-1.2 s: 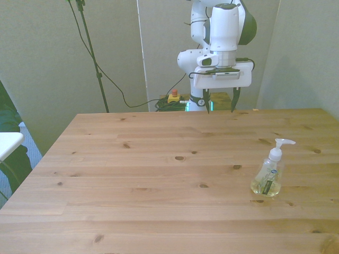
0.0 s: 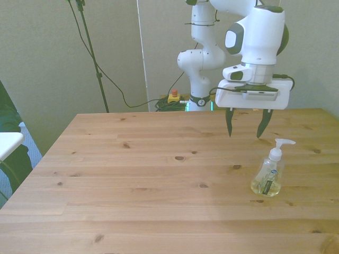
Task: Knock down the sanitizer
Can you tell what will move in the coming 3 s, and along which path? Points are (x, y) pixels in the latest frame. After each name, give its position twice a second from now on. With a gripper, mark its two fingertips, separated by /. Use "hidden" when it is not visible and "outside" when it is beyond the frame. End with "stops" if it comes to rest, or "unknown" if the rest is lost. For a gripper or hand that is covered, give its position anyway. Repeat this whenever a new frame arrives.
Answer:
clear sanitizer pump bottle: (270, 173) (270, 173) (270, 173) (271, 205) (273, 226) stops
robot gripper: (230, 137)/(258, 138) (248, 152)/(272, 153) (263, 162)/(278, 163) (268, 176)/(274, 177) (270, 182)/(272, 183) (266, 169)/(269, 169) (255, 148)/(259, 148)

